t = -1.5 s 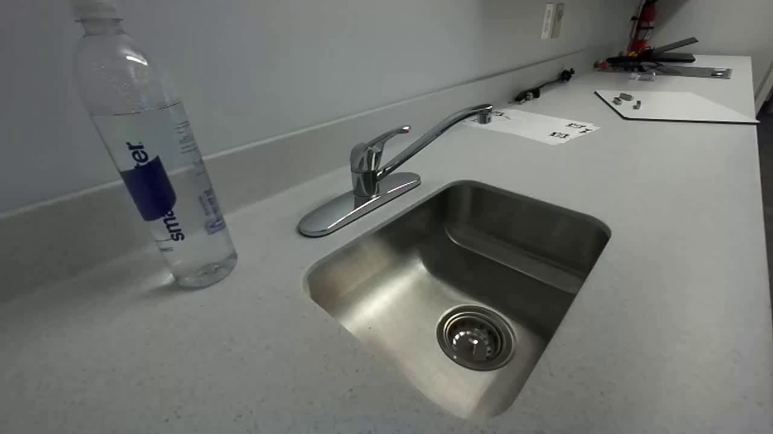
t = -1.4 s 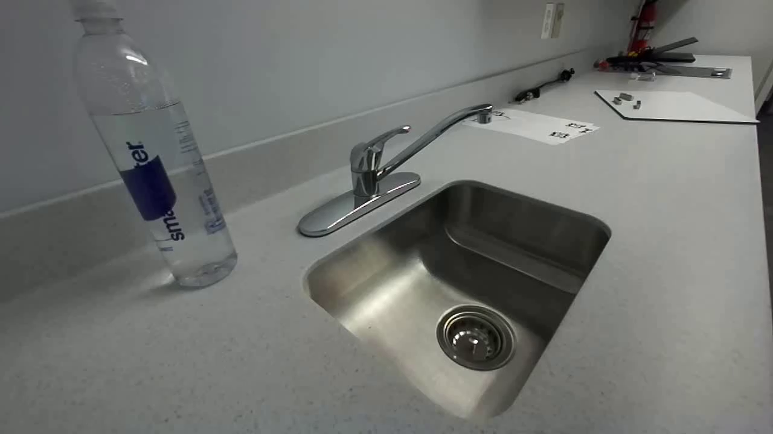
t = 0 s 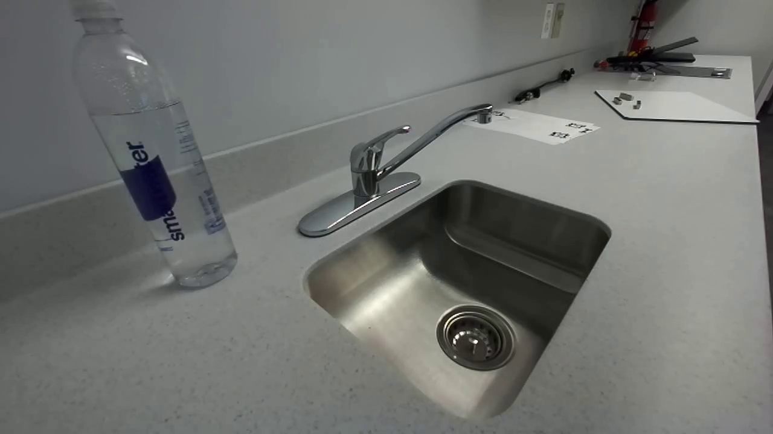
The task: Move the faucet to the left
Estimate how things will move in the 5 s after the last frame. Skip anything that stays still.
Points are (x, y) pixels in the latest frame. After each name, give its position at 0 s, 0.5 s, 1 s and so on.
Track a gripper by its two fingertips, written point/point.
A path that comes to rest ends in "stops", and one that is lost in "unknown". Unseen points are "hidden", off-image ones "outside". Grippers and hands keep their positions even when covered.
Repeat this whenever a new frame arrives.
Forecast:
gripper: outside outside outside outside/(648, 9) outside/(626, 16) (673, 4)/(623, 25) (614, 34)/(569, 52) (550, 59)/(514, 74) (522, 66)/(481, 80) (492, 78)/(444, 91) (477, 96)/(428, 109)

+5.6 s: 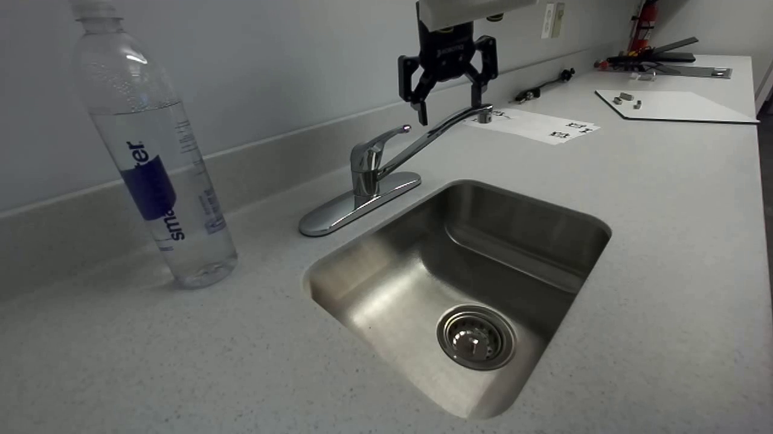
gripper: (474, 110)/(426, 124) (476, 109)/(427, 123) (481, 112)/(432, 129) (483, 118)/(434, 137) (476, 121)/(426, 140) (467, 133)/(412, 153) (466, 138)/(409, 158) (478, 130)/(426, 150) (481, 127)/(429, 147) (480, 127)/(429, 147) (481, 120)/(429, 139)

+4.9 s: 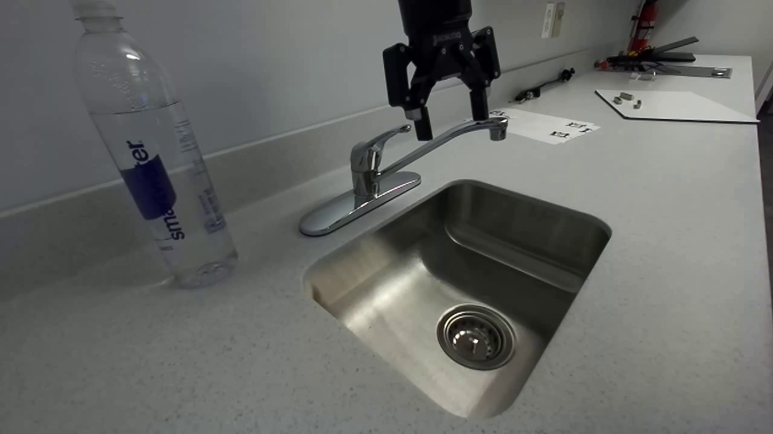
chrome faucet spout: (441, 141) (441, 141) (441, 142) (441, 142) (437, 146) (424, 154) (412, 157) (402, 159) (393, 161) (386, 163) (379, 164)
gripper: (480, 121)/(429, 140) (491, 118)/(443, 139) (493, 130)/(448, 153) (478, 144)/(433, 168) (462, 155)/(414, 178) (444, 167)/(393, 192) (431, 174)/(375, 197) (422, 185)/(361, 201) (412, 202)/(345, 215) (410, 200)/(343, 211) (397, 190)/(327, 197)

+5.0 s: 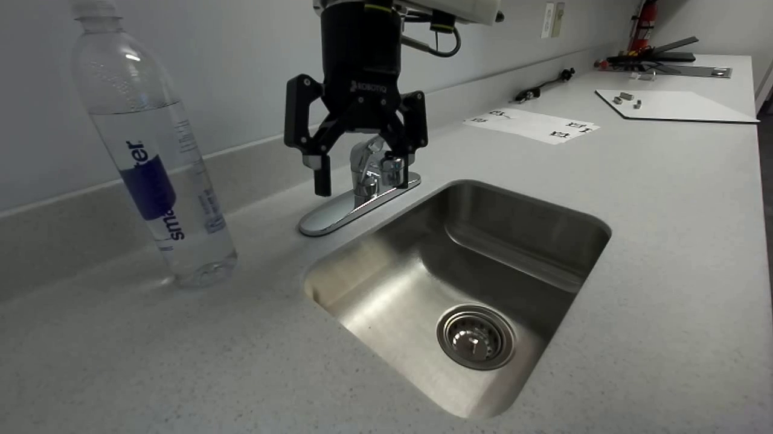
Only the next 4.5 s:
chrome faucet spout: (379, 164) (366, 167) (354, 169) stops
gripper: (397, 190)/(327, 197) (380, 191)/(306, 195) (364, 192)/(288, 193) (364, 192)/(288, 193) (373, 170)/(298, 171) (426, 91)/(365, 80) (478, 94)/(427, 88) (539, 82)/(503, 83) (563, 60)/(536, 61) (591, 52)/(569, 53)

